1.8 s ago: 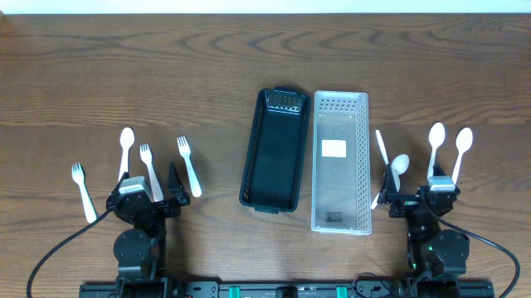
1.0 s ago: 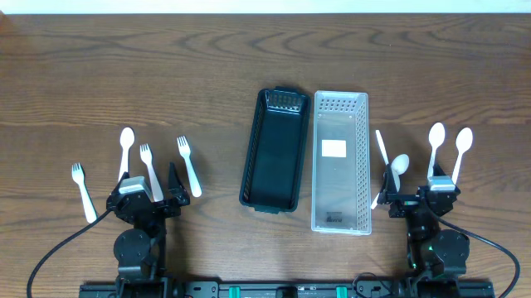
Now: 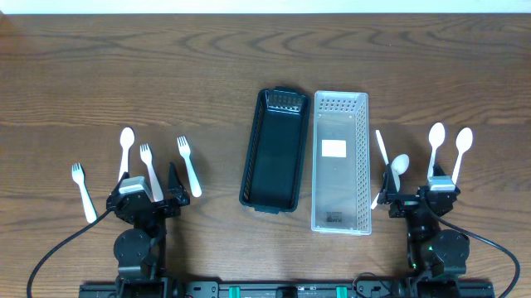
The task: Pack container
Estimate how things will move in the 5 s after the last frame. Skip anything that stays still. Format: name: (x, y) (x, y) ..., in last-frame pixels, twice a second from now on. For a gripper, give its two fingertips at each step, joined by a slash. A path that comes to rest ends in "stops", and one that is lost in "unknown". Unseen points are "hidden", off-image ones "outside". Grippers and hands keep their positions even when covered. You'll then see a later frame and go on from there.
clear plastic basket: (341, 162) (341, 162) (341, 162) (341, 162) (333, 161) (326, 160) stops
robot's left gripper: (132, 168)/(176, 162) (139, 175)/(182, 170) (125, 160)/(173, 152) (152, 162)/(169, 159) (158, 163)/(165, 162) (158, 163)/(165, 162) (148, 164)/(176, 159) stops
robot's right gripper: (389, 166)/(434, 165) (387, 170)/(430, 170) (395, 163)/(442, 164) (398, 160)/(398, 160) (359, 156)/(360, 156) (351, 142)/(354, 142) (391, 131)/(420, 138) (387, 143)/(422, 153) (369, 151)/(404, 148) (366, 156)/(394, 151) (378, 158)/(383, 158)

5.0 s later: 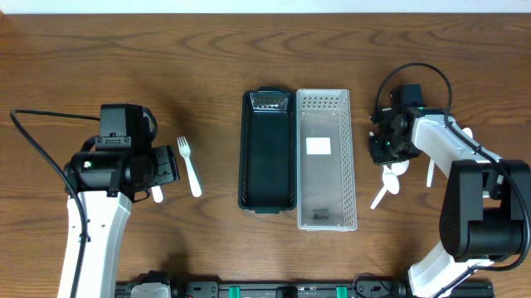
white plastic spoon: (384, 164) (382, 165) (384, 161) (342, 146) (319, 153) (315, 170) stops
robot's right gripper: (378, 158)/(383, 158) (380, 158)/(381, 158) (382, 153)/(383, 153) (350, 109)/(351, 109) (317, 147)/(321, 147) (330, 123)/(361, 128) (395, 134)/(429, 162) (378, 160)/(407, 187) (379, 162)/(408, 188) (381, 165)/(402, 183) (388, 172)/(394, 177)

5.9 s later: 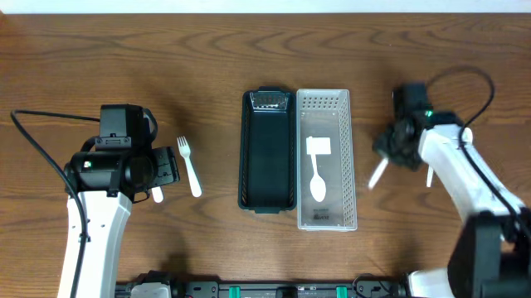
white plastic spoon: (388, 157) (335, 144) (326, 151) (327, 157) stops
white plastic spoon: (434, 153) (434, 153) hidden hidden (434, 153) (434, 153) (434, 153) (432, 153) (429, 152) (394, 132) (343, 114)
robot's right gripper: (390, 155)/(390, 156) (331, 122)/(332, 122) (311, 145)/(331, 145) (399, 85)/(436, 98) (418, 128)/(452, 141) (415, 139)/(447, 150) (413, 144)/(444, 156) (417, 146)/(438, 154) (428, 150)/(428, 150) (418, 139)/(418, 139) (334, 113)/(334, 113)

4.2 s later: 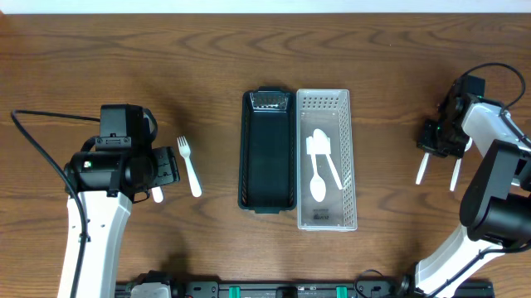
white plastic spoon: (428, 152) (372, 119) (332, 129) (314, 145) stops
white plastic spoon: (460, 157) hidden (460, 157) (460, 157) (460, 157) (460, 157) (460, 157) (458, 157) (455, 156) (403, 135) (351, 113)
robot's right gripper: (427, 152)/(427, 152) (392, 101)/(392, 101) (322, 127)/(322, 127) (316, 138)/(331, 137) (436, 88)/(467, 103) (456, 137)/(487, 155) (442, 148)/(472, 164) (443, 150)/(465, 162) (454, 156)/(454, 156) (443, 149)/(443, 149) (352, 103)/(352, 103)

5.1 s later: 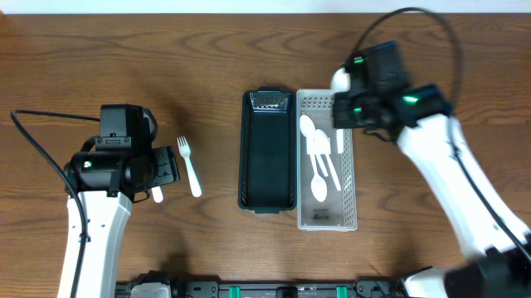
white plastic spoon: (340, 108) (329, 120) (319, 132) (309, 143) stops
white plastic fork: (189, 166) (189, 166) (189, 166) (189, 166) (189, 166) (189, 166) (189, 166) (189, 166) (189, 168) (227, 139) (258, 152)
robot's left gripper: (146, 165)/(177, 160) (146, 165)/(177, 160) (140, 167)/(184, 159) (157, 153)/(200, 146) (166, 151)/(204, 141) (174, 159)/(210, 149) (177, 163)/(212, 154) (191, 164)/(199, 162) (194, 163)/(196, 163) (229, 123)/(232, 123) (271, 149)/(273, 150)
robot's right gripper: (337, 111)/(337, 111) (315, 142)/(319, 141) (331, 100)/(365, 98) (367, 139)/(405, 139) (365, 157)/(402, 156) stops

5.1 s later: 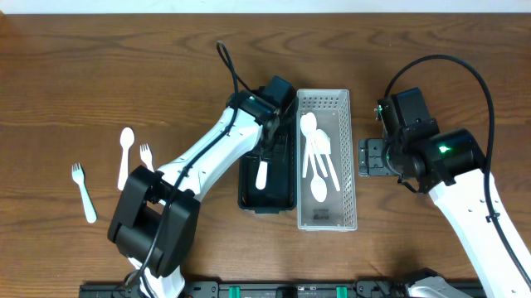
white plastic fork: (152, 173) (152, 173) (152, 173) (152, 173) (152, 173) (152, 173) (152, 173) (153, 173) (155, 172) (158, 173) (161, 179)
robot's left gripper: (271, 153)/(277, 154) (248, 136)/(278, 143) (136, 124)/(177, 116) (116, 134)/(155, 124) (136, 147)/(170, 138) (142, 151)/(173, 141) (144, 154)/(175, 144) (149, 151)/(169, 145) (152, 152)/(166, 147) (155, 151)/(163, 149) (169, 146)/(177, 144)

